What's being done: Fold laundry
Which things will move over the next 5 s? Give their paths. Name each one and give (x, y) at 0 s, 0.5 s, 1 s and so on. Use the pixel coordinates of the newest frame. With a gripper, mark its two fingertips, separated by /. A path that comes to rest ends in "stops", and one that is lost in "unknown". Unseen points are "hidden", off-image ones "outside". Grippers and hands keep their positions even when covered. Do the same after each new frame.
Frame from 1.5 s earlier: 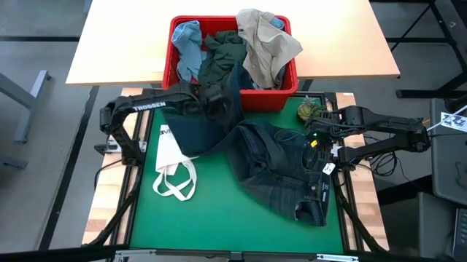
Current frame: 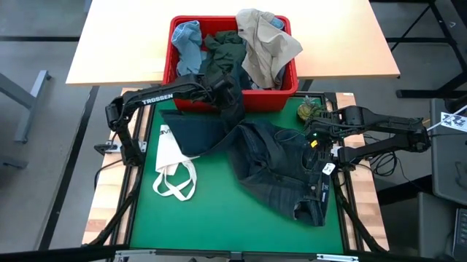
dark blue jeans: (255, 153) (256, 158) (256, 163) (256, 164) (256, 164) (256, 164) (256, 164) (256, 164) (256, 164) (259, 167) (261, 170)
white tote bag: (176, 157) (172, 161) (167, 165) stops
left gripper: (233, 101)/(232, 104) (218, 120)/(217, 123) (203, 138)/(202, 141) (206, 144)/(205, 148) (211, 148)/(207, 157) (207, 152)/(202, 165) (204, 152)/(198, 165) (204, 157)/(202, 161) (207, 156)/(205, 159) (207, 149)/(205, 153) (207, 142)/(205, 146)

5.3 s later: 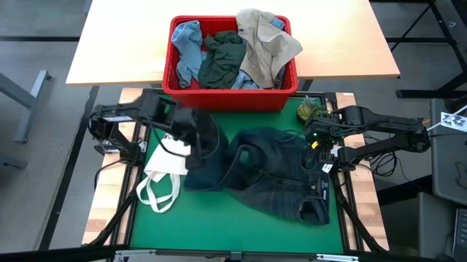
dark blue jeans: (263, 172) (263, 163) (260, 156) (264, 161) stops
left gripper: (207, 138)/(205, 142) (204, 101)/(204, 105) (207, 79)/(209, 82) (208, 83)/(212, 93) (209, 100)/(211, 113) (215, 138)/(212, 152) (208, 146)/(204, 161) (207, 140)/(204, 155) (208, 133)/(206, 147) (212, 132)/(211, 145) (204, 140)/(203, 146)

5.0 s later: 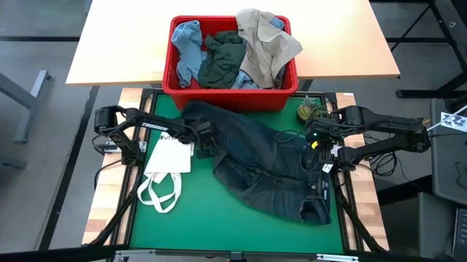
left gripper: (204, 140)/(203, 146) (202, 142)/(201, 145) (202, 134)/(201, 137) (194, 136)/(193, 139) (185, 155)/(183, 158) (176, 174)/(174, 176) (172, 181)/(170, 183) stops
right gripper: (314, 151)/(314, 154) (314, 151)/(314, 154) (314, 151)/(314, 154) (316, 148)/(317, 151) (316, 148)/(317, 151) (316, 148)/(317, 151) (314, 146)/(317, 154) (305, 148)/(309, 158) (307, 172)/(314, 180) (304, 185)/(314, 185) (306, 190)/(318, 186)

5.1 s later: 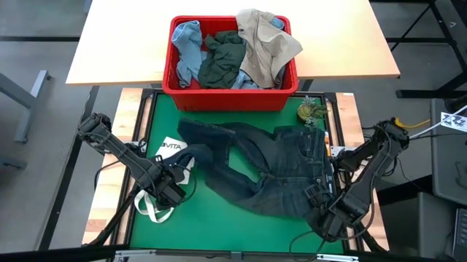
dark blue jeans: (264, 168) (264, 168) (264, 168) (264, 168) (265, 168) (266, 169) (263, 174) (257, 179) (251, 180) stops
left gripper: (173, 181)/(171, 183) (173, 181)/(171, 183) (173, 181)/(171, 183) (173, 181)/(171, 183) (173, 181)/(171, 183) (172, 182)/(170, 184) (165, 188)/(162, 190) (153, 199)/(150, 200) (142, 203)/(139, 204) (140, 203)/(136, 205) (145, 201)/(132, 206)
right gripper: (306, 190)/(320, 186) (312, 198)/(327, 194) (313, 199)/(328, 194) (314, 199)/(328, 194) (318, 197)/(324, 194) (323, 195)/(326, 194) (325, 195)/(328, 194) (325, 195)/(328, 194) (325, 195)/(328, 194) (325, 196)/(329, 194) (322, 199)/(334, 194)

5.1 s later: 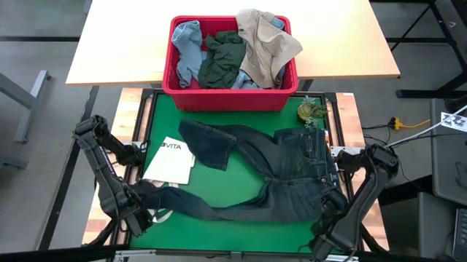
dark blue jeans: (249, 178) (249, 178) (249, 178) (249, 178) (249, 178) (249, 178) (248, 176) (246, 171) (245, 166) stops
left gripper: (146, 200)/(131, 207) (142, 197)/(127, 204) (138, 193)/(123, 201) (148, 187)/(135, 195) (168, 179)/(158, 189) (188, 171)/(180, 182) (198, 168)/(192, 178) (202, 170)/(198, 177) (206, 172)/(204, 176) (210, 172)/(208, 175) (213, 172)/(211, 175)
right gripper: (321, 199)/(335, 194) (307, 190)/(318, 192) (294, 181)/(301, 189) (284, 178)/(290, 187) (276, 179)/(282, 187) (269, 179)/(273, 187) (266, 175)/(269, 181) (266, 167)/(268, 171) (266, 158)/(267, 162) (270, 157)/(272, 159) (277, 161)/(281, 161)

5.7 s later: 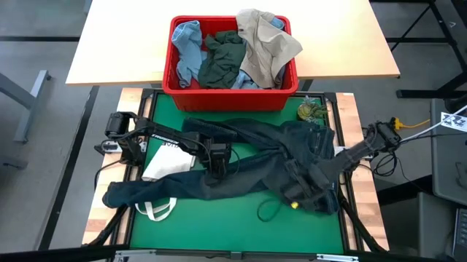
dark blue jeans: (245, 164) (245, 164) (245, 164) (245, 164) (246, 165) (247, 168) (248, 172) stops
left gripper: (217, 171)/(215, 174) (217, 171)/(215, 174) (217, 171)/(215, 174) (217, 171)/(215, 174) (217, 171)/(215, 174) (212, 169)/(210, 172) (204, 166)/(202, 170) (183, 185)/(179, 189) (166, 200)/(160, 205) (161, 203)/(152, 208) (156, 205)/(145, 212)
right gripper: (287, 166)/(294, 164) (317, 194)/(325, 191) (316, 195)/(329, 191) (318, 196)/(327, 193) (320, 196)/(324, 194) (322, 199)/(324, 198) (324, 204)/(326, 203) stops

